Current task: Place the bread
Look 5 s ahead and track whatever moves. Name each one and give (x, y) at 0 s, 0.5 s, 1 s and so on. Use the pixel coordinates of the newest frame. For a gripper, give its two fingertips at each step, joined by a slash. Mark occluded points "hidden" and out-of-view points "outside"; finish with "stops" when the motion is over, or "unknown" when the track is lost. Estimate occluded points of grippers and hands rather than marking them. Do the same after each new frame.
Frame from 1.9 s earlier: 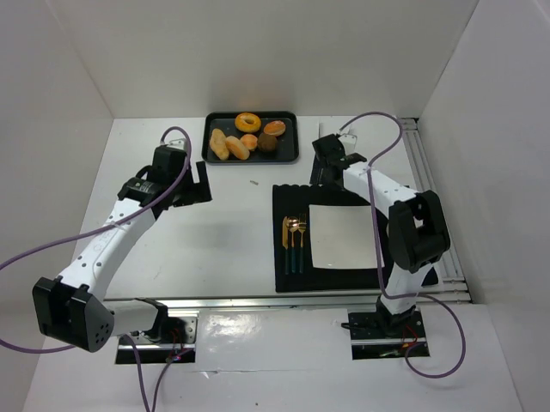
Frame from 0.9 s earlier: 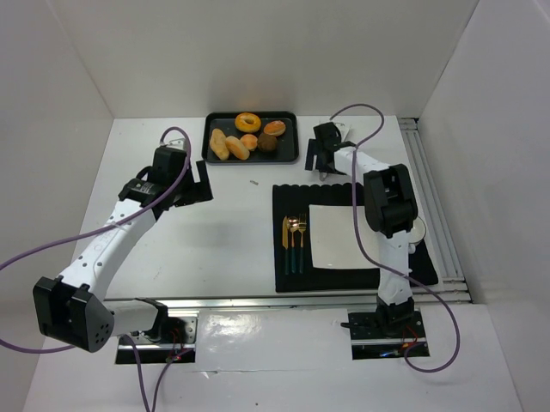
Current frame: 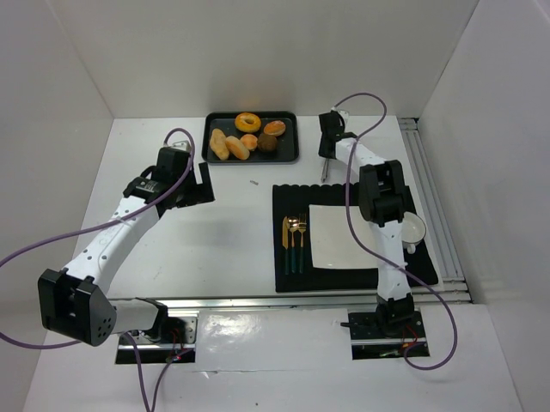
metal tongs: (329, 149) (305, 136) (291, 135) (288, 138) (284, 138) (284, 138) (292, 130) (321, 168) (357, 240) (359, 249) (364, 223)
orange oval bread roll: (274, 129) (274, 129) (274, 129) (274, 129) (273, 127) (275, 127) (281, 117) (309, 148) (347, 215) (354, 231) (352, 232)
robot's left gripper: (183, 200)/(212, 195) (173, 195)/(202, 188) (169, 195)/(199, 188) (165, 194)/(195, 186) (162, 198)/(192, 189) (164, 200)/(194, 191) (164, 200)/(194, 191) (173, 201)/(202, 194) (185, 197)/(213, 191) stops
robot's right gripper: (326, 154)/(330, 154) (303, 125)/(308, 125) (285, 141)/(297, 142) (282, 138)/(297, 142) (277, 140)/(292, 144) (281, 141)/(289, 144) (287, 133)/(296, 136) (313, 164)/(323, 167) (353, 243)/(363, 248) (350, 250)/(366, 260) (357, 226)/(373, 237)

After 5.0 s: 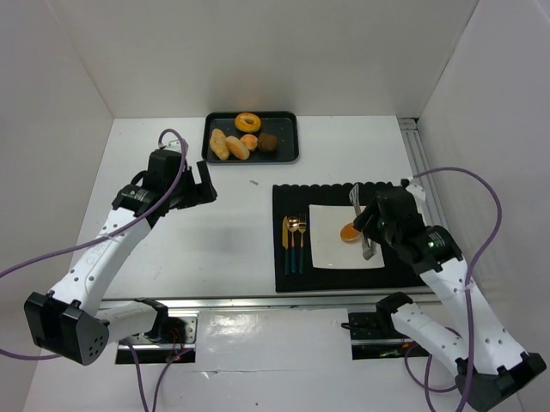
metal tongs: (364, 221) (279, 218) (242, 227) (242, 227) (242, 227) (239, 226) (227, 215) (210, 178) (206, 157) (205, 151) (207, 152)
robot's left gripper: (188, 199)/(215, 193) (184, 201)/(212, 194) (174, 205)/(202, 194) (201, 218)/(227, 209) (228, 246)/(253, 237) (232, 234)/(249, 228) (221, 223)/(227, 222) (201, 180)/(214, 178) (195, 159)/(210, 155) (197, 158)/(210, 152) (201, 163)/(211, 158)
robot's right gripper: (355, 220)/(372, 230) (261, 221)/(279, 219) (228, 223)/(255, 218) (312, 174)/(341, 183) (329, 196)/(357, 206) (326, 201)/(354, 210) (324, 202)/(352, 210) (321, 199)/(350, 206) (321, 197)/(349, 204) (320, 199)/(348, 206) (319, 203)/(346, 209)

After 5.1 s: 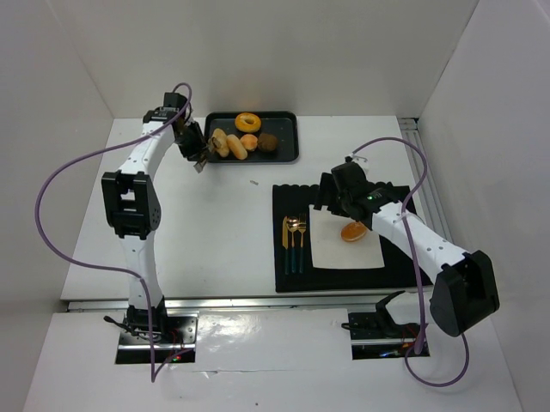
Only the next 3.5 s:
metal tongs: (207, 153) (211, 148) (253, 186) (294, 228) (301, 230) (271, 213) (238, 214) (231, 227)
long pale bread loaf: (220, 142) (231, 125) (286, 165) (333, 217) (331, 226) (331, 232) stops
robot's left gripper: (205, 160)/(211, 157) (188, 135)/(195, 132) (258, 216)/(265, 218) (291, 236)/(297, 237) (289, 235)/(306, 240) (269, 207)/(283, 210) (215, 228)/(239, 227) (214, 206)/(242, 201)
robot's right gripper: (318, 203)/(346, 210) (318, 204)/(346, 210) (369, 178)/(397, 195) (389, 179)/(417, 200) (388, 181)/(416, 201) (384, 181)/(412, 201) (366, 183)/(394, 200) (353, 192)/(381, 206)

